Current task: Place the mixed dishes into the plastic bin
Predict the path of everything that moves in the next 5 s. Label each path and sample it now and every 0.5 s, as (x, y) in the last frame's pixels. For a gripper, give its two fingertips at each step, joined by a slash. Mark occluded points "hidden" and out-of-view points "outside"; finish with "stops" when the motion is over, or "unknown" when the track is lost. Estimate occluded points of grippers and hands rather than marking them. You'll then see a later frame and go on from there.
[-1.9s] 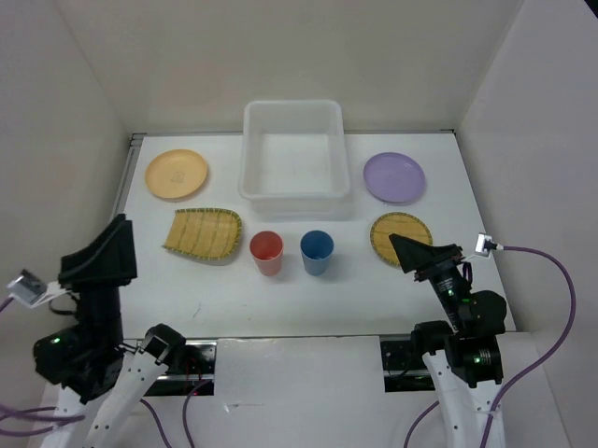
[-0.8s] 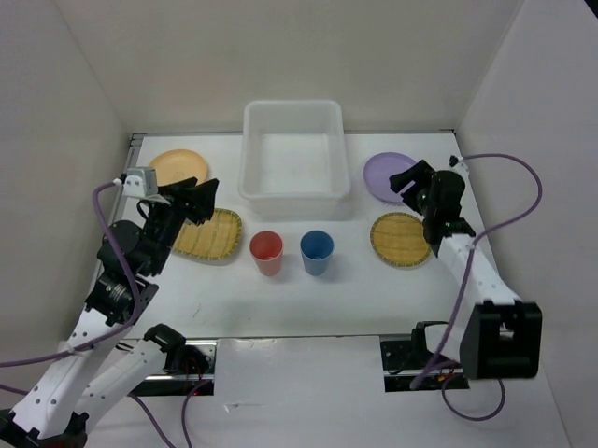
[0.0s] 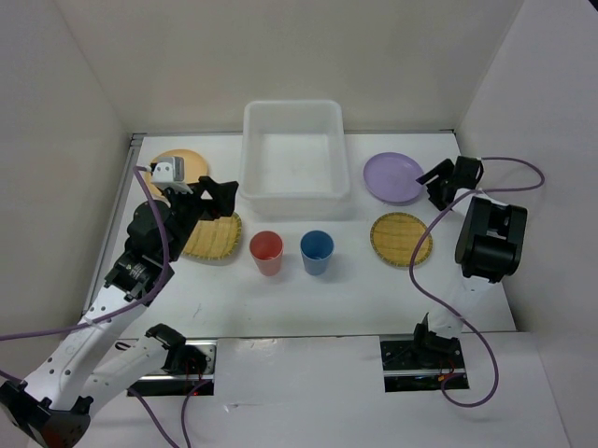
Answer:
purple plate: (394, 177) (394, 177) (395, 174) (384, 131) (309, 124) (293, 141) (288, 158) (289, 163) stops
robot's left gripper: (207, 182)/(235, 181) (206, 182)/(235, 181) (200, 182)/(229, 180) (200, 185)/(229, 183) (192, 189)/(221, 185) (180, 192)/(210, 186) (180, 195)/(210, 189) (190, 179)/(222, 171) (160, 154)/(178, 139) (146, 188)/(150, 175) (146, 200)/(151, 184)
robot's right gripper: (418, 180)/(429, 197) (411, 185)/(418, 194) (414, 192)/(414, 192) (420, 154)/(420, 154) (336, 134)/(336, 134) (316, 151)/(316, 151) (314, 161)/(319, 163) (305, 149)/(323, 156) (311, 121)/(336, 129) (307, 165)/(330, 169) (301, 171)/(323, 174)

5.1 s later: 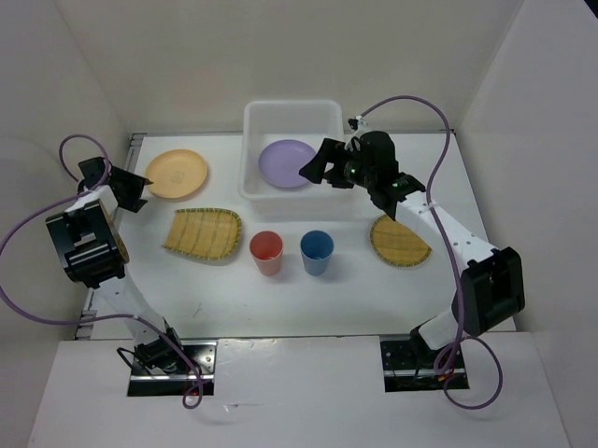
orange plate: (176, 174) (176, 174) (176, 171) (170, 119) (276, 121) (301, 141) (298, 145) (289, 158) stops
robot's left gripper: (145, 200)/(150, 183) (153, 197)/(158, 187) (159, 191)/(159, 191) (139, 135)/(139, 135) (250, 131)/(250, 131) (274, 148)/(274, 148) (271, 151)/(271, 151) (264, 150)/(274, 146) (202, 47)/(222, 41) (232, 83)/(254, 82) (141, 101)/(176, 108)
robot's right gripper: (300, 171)/(322, 175) (301, 171)/(322, 175) (304, 169)/(326, 173) (316, 161)/(338, 166) (344, 158)/(365, 163) (347, 160)/(369, 167) (349, 161)/(370, 169) (351, 166)/(373, 175) (378, 197)/(399, 213) (410, 226)/(426, 250) (404, 247)/(414, 274)

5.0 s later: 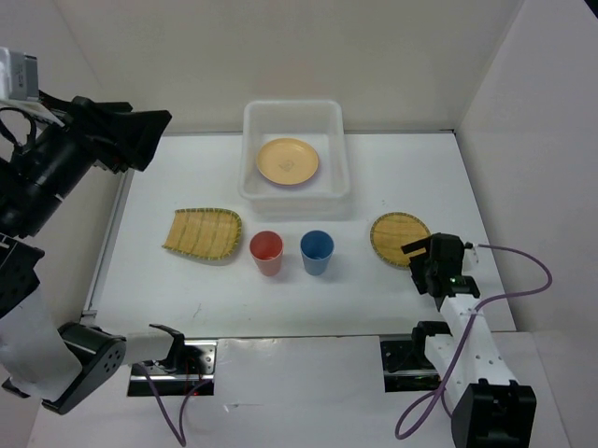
round woven bamboo plate: (401, 239) (401, 239) (401, 237) (401, 235) (398, 224) (406, 216) (392, 172) (324, 152) (286, 153) (285, 156) (287, 160)
robot's left gripper: (138, 100)/(174, 108) (185, 104)/(218, 108) (180, 94)/(214, 100) (180, 89)/(215, 95) (181, 89)/(216, 95) (179, 89)/(214, 93) (183, 92)/(217, 96) (189, 115)/(222, 117) (172, 131)/(206, 131) (181, 157)/(210, 155) (194, 195)/(217, 186)
robot's right gripper: (404, 248)/(414, 275) (397, 248)/(404, 272) (399, 242)/(402, 264) (409, 241)/(408, 260) (409, 237)/(408, 246) (410, 235)/(410, 235) (418, 196)/(418, 196) (328, 155)/(328, 155) (300, 161)/(301, 161) (296, 161)/(299, 165) (288, 148)/(307, 165)

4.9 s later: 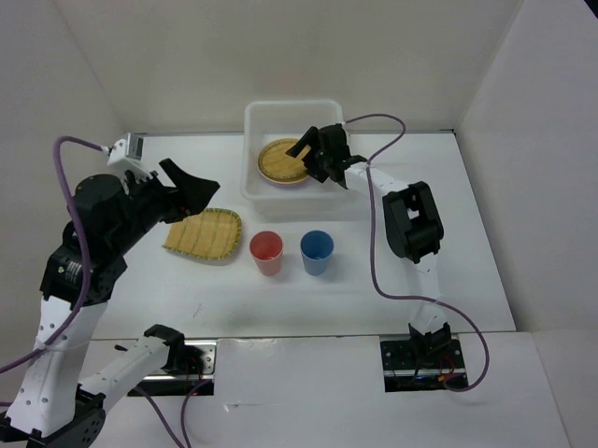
scoop-shaped woven bamboo tray: (204, 233) (204, 233) (204, 233) (204, 233) (204, 233) (207, 229) (185, 219) (180, 162) (242, 132) (283, 140) (292, 148)
robot's left gripper: (193, 188)/(217, 182) (213, 231)/(217, 227) (208, 257)/(217, 238) (202, 273)/(208, 250) (204, 266)/(209, 247) (205, 246)/(205, 246) (186, 244)/(186, 244) (171, 190)/(171, 190) (230, 150)/(230, 150) (270, 145)/(270, 145) (277, 162)/(277, 162)
robot's right gripper: (288, 153)/(306, 170) (285, 107)/(308, 122) (314, 106)/(338, 118) (310, 116)/(335, 128) (308, 121)/(332, 132) (309, 120)/(333, 131) (308, 121)/(332, 132) (319, 139)/(343, 150) (349, 143)/(371, 156) (362, 151)/(382, 165) (364, 156)/(384, 171)

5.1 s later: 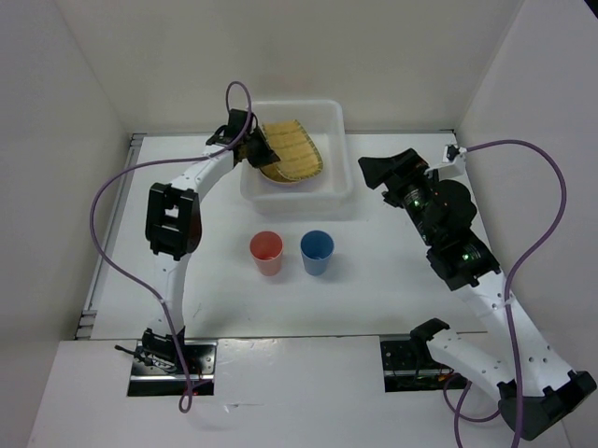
blue cup: (317, 252) (317, 252) (317, 252) (317, 252) (316, 251) (313, 237) (312, 165) (322, 163) (320, 167) (318, 166) (322, 170)
robot's left gripper: (277, 160)/(277, 160) (275, 155)/(283, 150) (273, 141)/(286, 132) (264, 132)/(279, 121) (236, 65)/(254, 54) (174, 103)/(194, 93) (188, 162)/(209, 154) (195, 210)/(216, 204) (218, 223)/(238, 221) (226, 228)/(246, 227) (227, 228)/(247, 227)
robot's right gripper: (363, 158)/(384, 173) (356, 168)/(379, 183) (343, 189)/(368, 200) (319, 227)/(343, 231) (321, 241)/(337, 242) (329, 242)/(329, 242) (333, 164)/(333, 164) (341, 159)/(341, 159) (335, 164)/(335, 164) (333, 163)/(333, 163) (338, 165)/(338, 165)

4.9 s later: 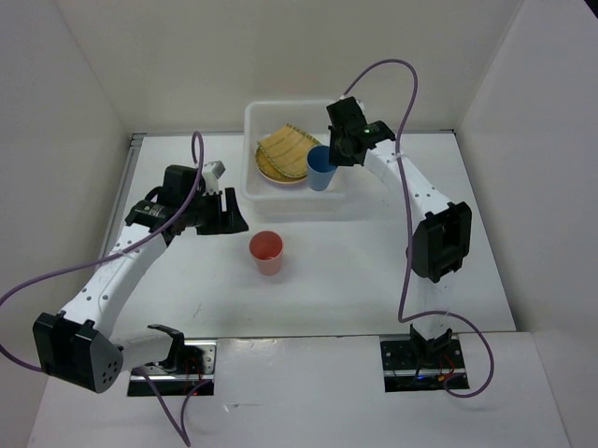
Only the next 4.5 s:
blue cup: (321, 168) (323, 176) (322, 183) stops
red cup: (266, 253) (266, 253) (266, 253) (266, 253) (266, 252) (263, 231) (272, 180) (273, 165) (273, 179) (271, 183)
robot's left gripper: (227, 228)/(247, 228) (227, 230)/(247, 229) (239, 238)/(255, 238) (244, 242)/(259, 243) (246, 245)/(255, 246) (247, 238)/(247, 238) (254, 157)/(254, 157) (256, 162)/(256, 162) (259, 175)/(259, 175) (247, 160)/(270, 161)
robot's right gripper: (337, 163)/(337, 163) (339, 174)/(339, 174) (336, 180)/(336, 180) (332, 181)/(338, 181) (317, 167)/(345, 168) (314, 140)/(348, 142) (319, 161)/(352, 165) (330, 168)/(363, 173) stops

